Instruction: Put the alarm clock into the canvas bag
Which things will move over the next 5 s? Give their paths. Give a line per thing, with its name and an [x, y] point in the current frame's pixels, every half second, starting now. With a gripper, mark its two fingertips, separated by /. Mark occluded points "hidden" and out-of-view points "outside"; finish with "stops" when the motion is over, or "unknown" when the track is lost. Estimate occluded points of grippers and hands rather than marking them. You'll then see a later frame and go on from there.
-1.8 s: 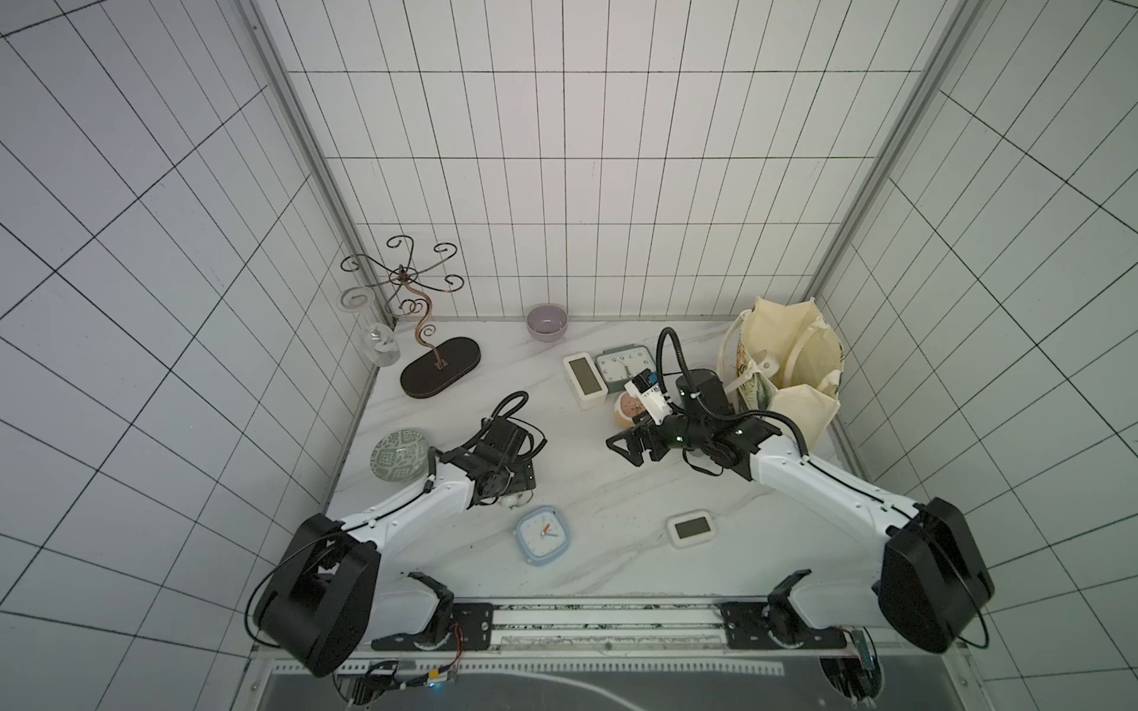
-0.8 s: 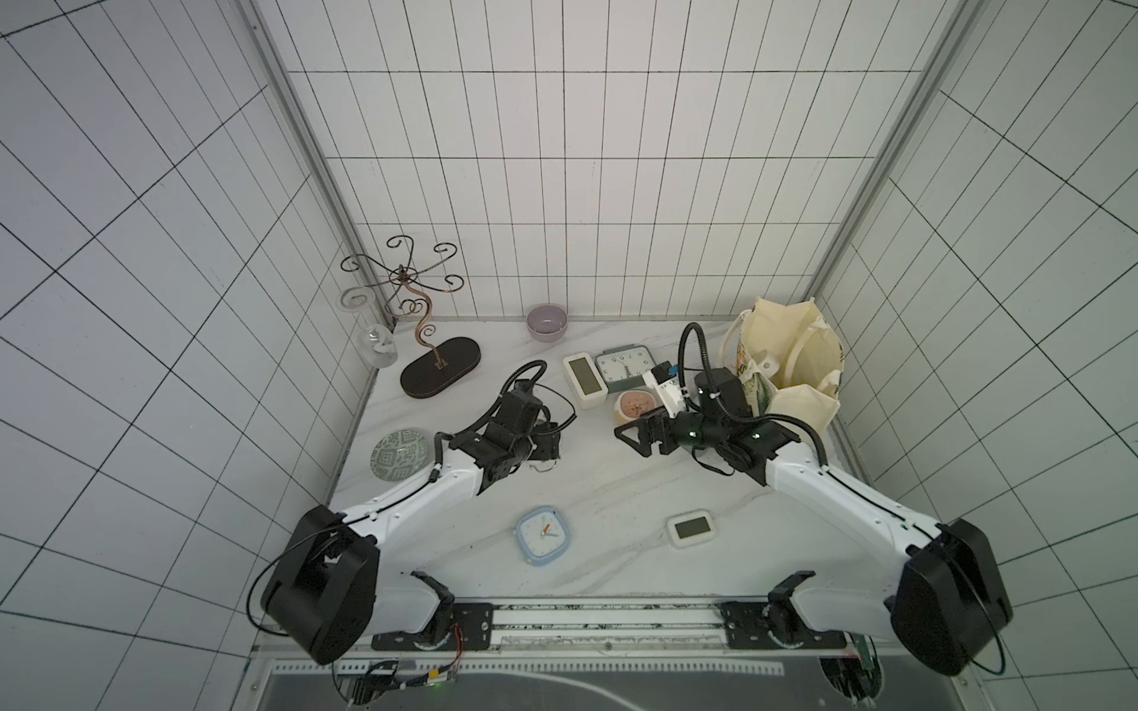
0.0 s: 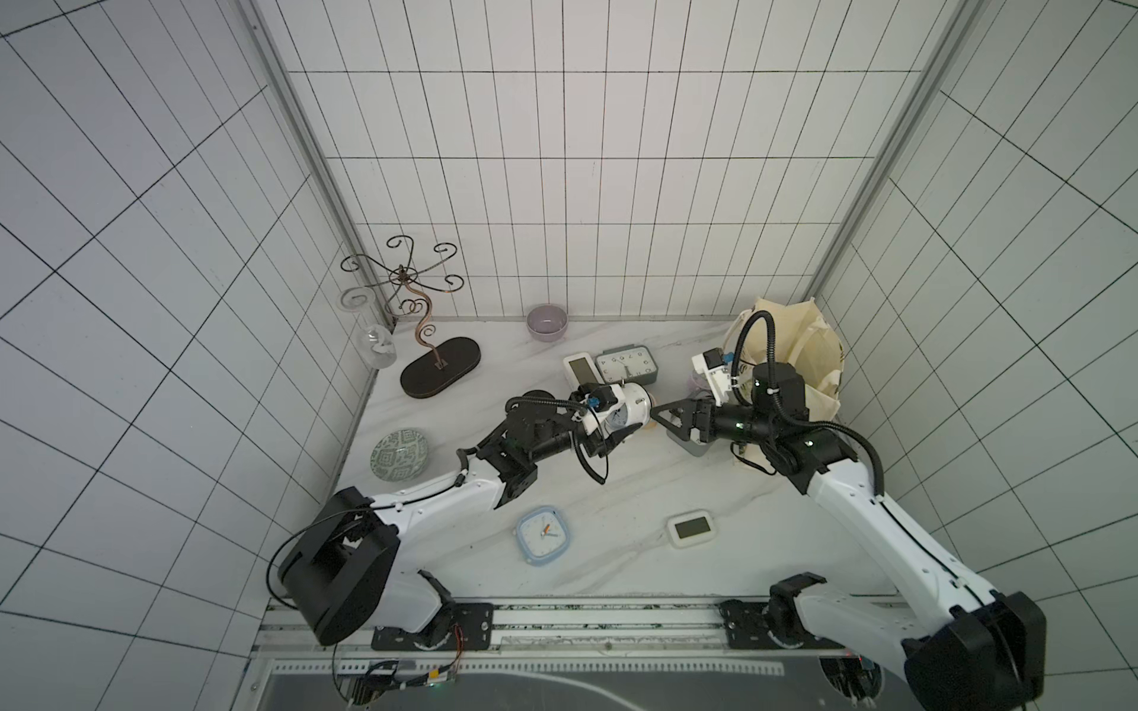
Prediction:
white twin-bell alarm clock: [629, 407] [636, 411] [642, 414] [676, 377] [788, 315] [776, 337] [768, 356] [768, 364] hidden hidden hidden
robot's left gripper: [621, 389]/[639, 423] [640, 403]/[655, 440] [628, 392]/[654, 433] [570, 394]/[607, 426] [565, 410]/[596, 433] [575, 416]/[603, 440] [578, 418]/[605, 441] [568, 414]/[600, 431] [539, 429]/[575, 434] [511, 494]/[549, 487] [499, 545]/[537, 529]
robot's right gripper: [650, 412]/[668, 409] [633, 428]/[650, 423] [636, 423]/[650, 419] [671, 376]/[689, 375] [777, 312]/[803, 320] [775, 340]/[795, 351] [758, 338]/[788, 358] [787, 303]/[836, 319] [680, 361]/[714, 351] [612, 467]/[633, 455] [591, 487]/[606, 481]

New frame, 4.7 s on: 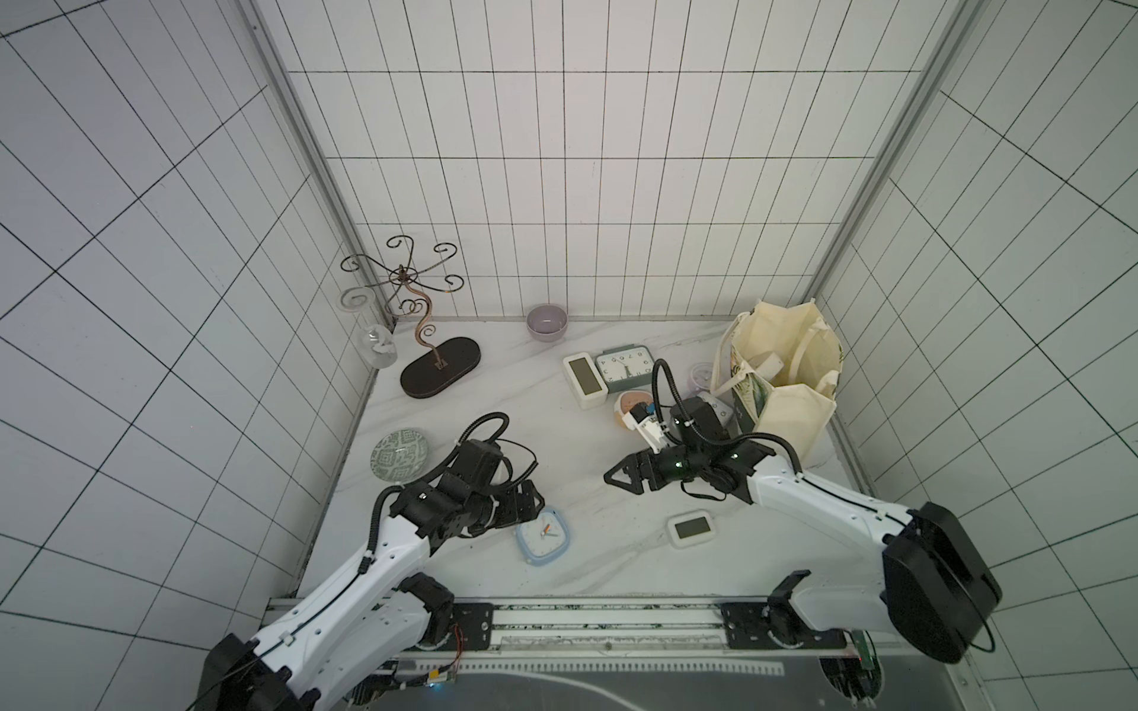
light blue square alarm clock: [542, 535] [542, 535] [542, 535] [549, 529] [551, 525] [551, 522] [552, 515] [560, 477] [581, 384] [600, 408] [615, 425]
robot's left gripper: [504, 515]/[543, 504] [504, 557]/[540, 538] [527, 553]/[553, 534] [535, 548]/[556, 532] [537, 542]/[558, 526] [540, 538]/[559, 523] [542, 534]/[557, 523] [551, 495]/[561, 491] [572, 390]/[582, 401] [598, 416]/[603, 434] [607, 426]/[610, 444]
robot's right gripper: [604, 479]/[622, 471] [589, 496]/[602, 491] [587, 511]/[595, 512] [580, 518]/[587, 521] [576, 530]/[583, 533] [570, 524]/[576, 527] [566, 520]/[571, 523] [575, 481]/[583, 484] [639, 428]/[656, 399] [637, 439]/[645, 395] [615, 450]/[615, 416]

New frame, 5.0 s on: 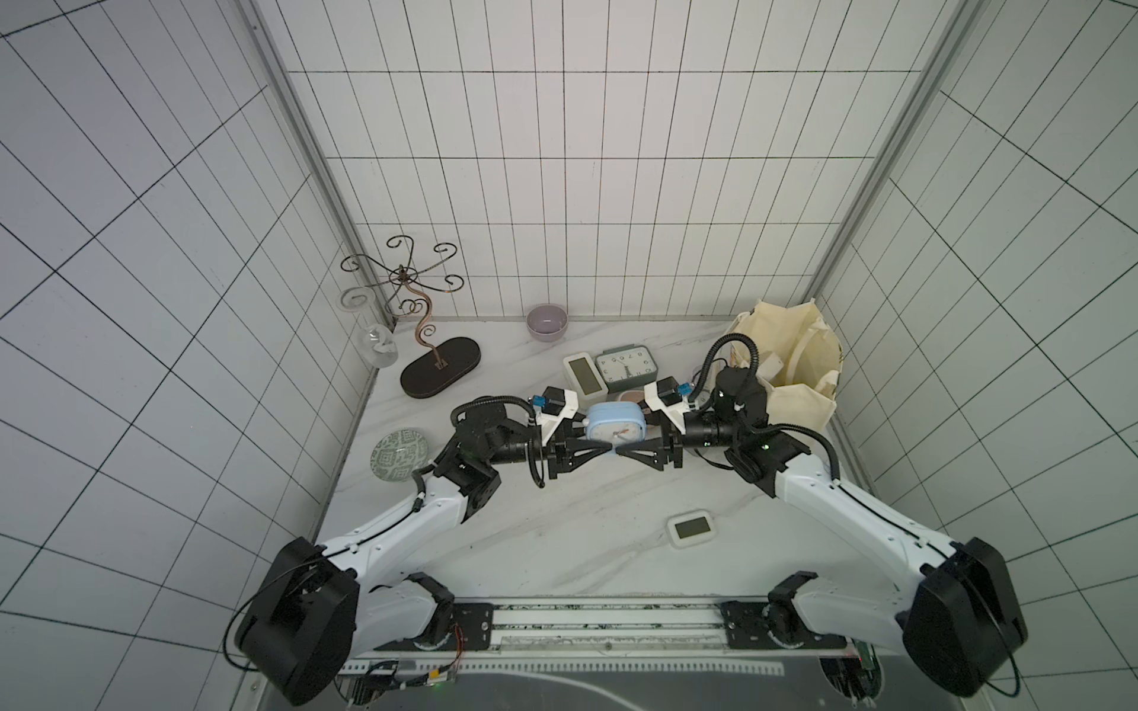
light blue square alarm clock: [615, 425] [629, 386] [809, 297] [784, 377] hidden hidden hidden hidden hidden hidden hidden
robot's left gripper: [607, 426]/[610, 444] [582, 395]/[605, 432] [565, 407]/[594, 434] [564, 410]/[594, 436] [565, 413]/[595, 438] [566, 414]/[596, 439] [564, 416]/[595, 439] [562, 429]/[595, 442] [556, 435]/[590, 440] [530, 431]/[564, 428] [530, 431]/[563, 428]
robot's right gripper: [615, 448]/[615, 417] [628, 399]/[635, 385] [792, 294]/[818, 300] [774, 330]/[791, 337] [758, 317]/[789, 327] [719, 326]/[760, 329] [660, 349]/[700, 341] [629, 391]/[665, 380] [618, 401]/[651, 388] [580, 401]/[611, 394] [574, 395]/[608, 389]

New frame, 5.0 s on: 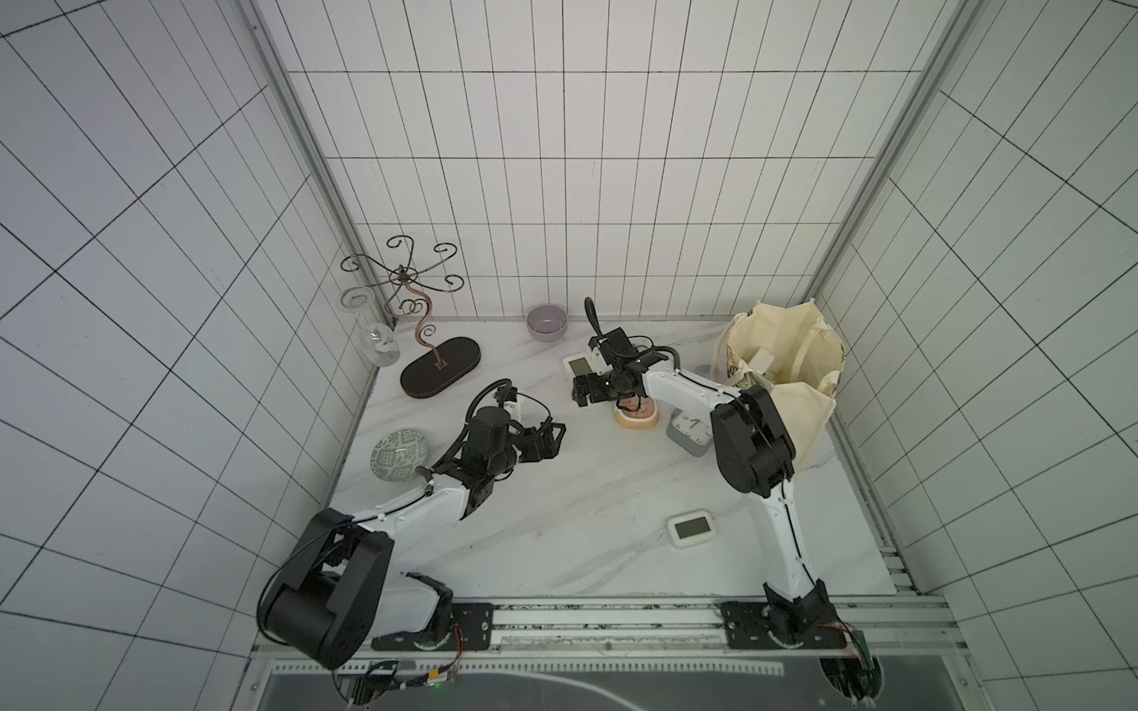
large white digital clock: [585, 377] [582, 376] [573, 366] [616, 316] [731, 297] [796, 320] [779, 345] [770, 361] hidden hidden hidden
robot's left gripper: [530, 431]/[563, 428] [528, 430]/[562, 427] [528, 427]/[561, 425] [538, 405]/[567, 418] [621, 403]/[644, 437] [634, 396]/[658, 428] [628, 404]/[653, 435] [626, 406]/[652, 436] [621, 408]/[650, 437] [614, 410]/[643, 438] [598, 418]/[629, 444]
robot's right gripper: [574, 395]/[608, 389] [568, 382]/[597, 374] [568, 389]/[591, 380] [593, 321]/[624, 309] [754, 295]/[792, 298] [767, 328]/[798, 338] [748, 352]/[789, 362] [747, 319]/[793, 326] [705, 344]/[735, 346] [731, 344]/[733, 344] [737, 364]/[755, 364]

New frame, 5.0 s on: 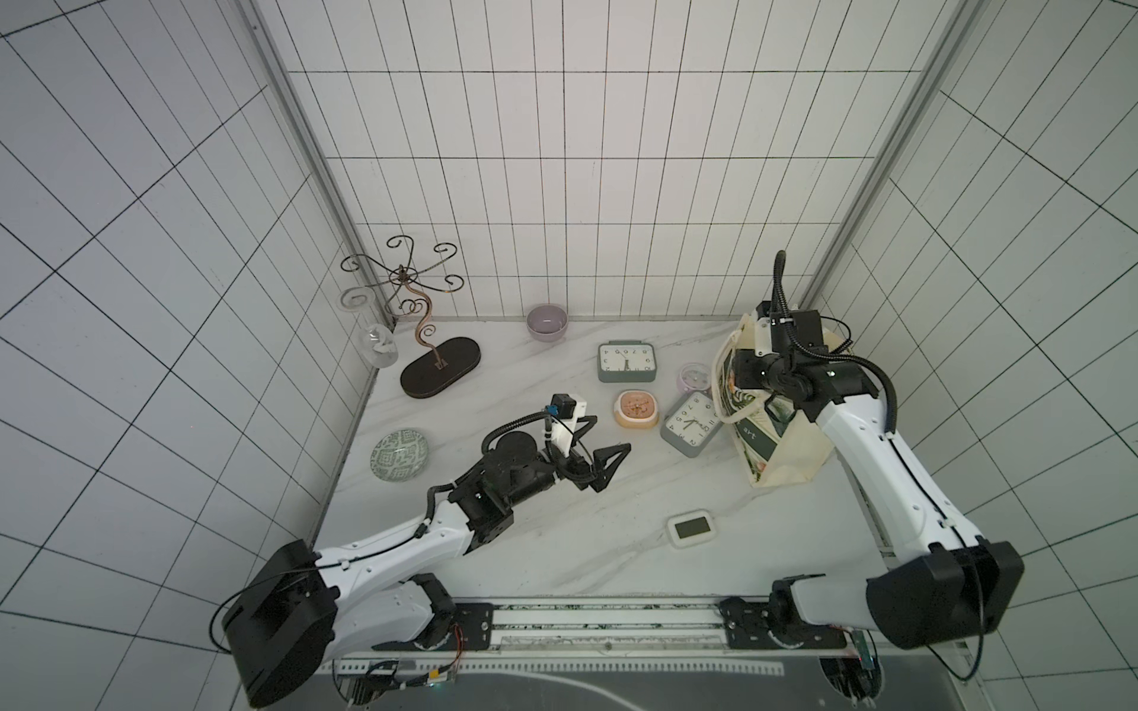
small white digital clock: [692, 528] [692, 528] [692, 528] [692, 528] [692, 528] [692, 528] [674, 471] [654, 409] [723, 335] [758, 339] [766, 368]
robot's left gripper: [597, 419]/[628, 446] [567, 424]/[602, 444] [565, 445]/[598, 464] [569, 452]/[600, 471] [579, 472]/[608, 487] [584, 477]/[612, 490] [583, 475]/[611, 488] [575, 457]/[601, 472] [577, 448]/[598, 473] [578, 454]/[600, 479] [585, 450]/[609, 471]
robot's right gripper: [734, 364]/[758, 364] [680, 371]/[728, 358] [668, 476]/[687, 432] [691, 537]/[685, 485] [692, 551]/[682, 502] [686, 546]/[680, 510] [680, 541]/[677, 514] [642, 452]/[657, 431] [699, 325]/[729, 322] [788, 318]/[816, 325] [747, 362]/[771, 367]

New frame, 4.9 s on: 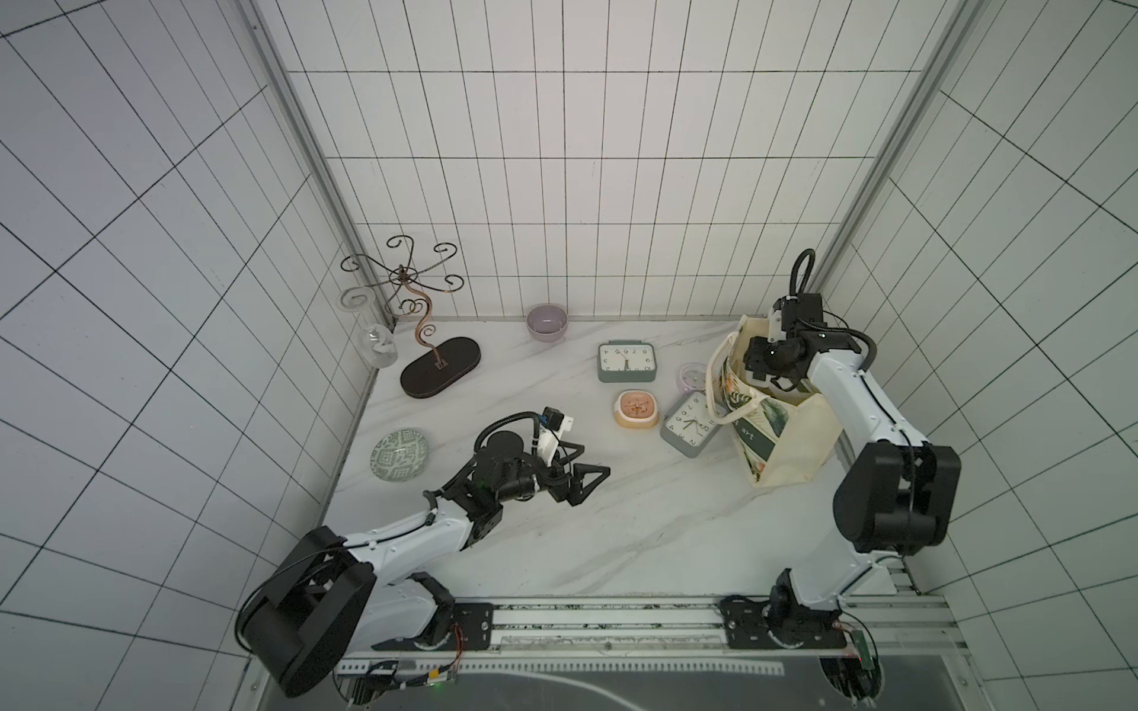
green rectangular alarm clock: [626, 361] [626, 361] [626, 361] [626, 361] [626, 361] [614, 371] [587, 401] [574, 421] stops
robot's left gripper: [584, 449]/[608, 471] [585, 450]/[609, 471] [575, 447]/[603, 465] [552, 443]/[585, 454] [547, 442]/[581, 453] [546, 442]/[580, 453] [529, 434]/[566, 440] [521, 434]/[554, 429] [536, 440]/[557, 433] [535, 454]/[557, 444] [538, 460]/[560, 450]
robot's right gripper: [749, 358]/[773, 363] [749, 352]/[795, 360] [689, 319]/[736, 309] [623, 363]/[659, 355] [628, 343]/[663, 339] [612, 357]/[641, 351] [585, 403]/[607, 387] [589, 400]/[610, 383] [585, 415]/[603, 401] [572, 407]/[585, 392] [583, 421]/[594, 409]

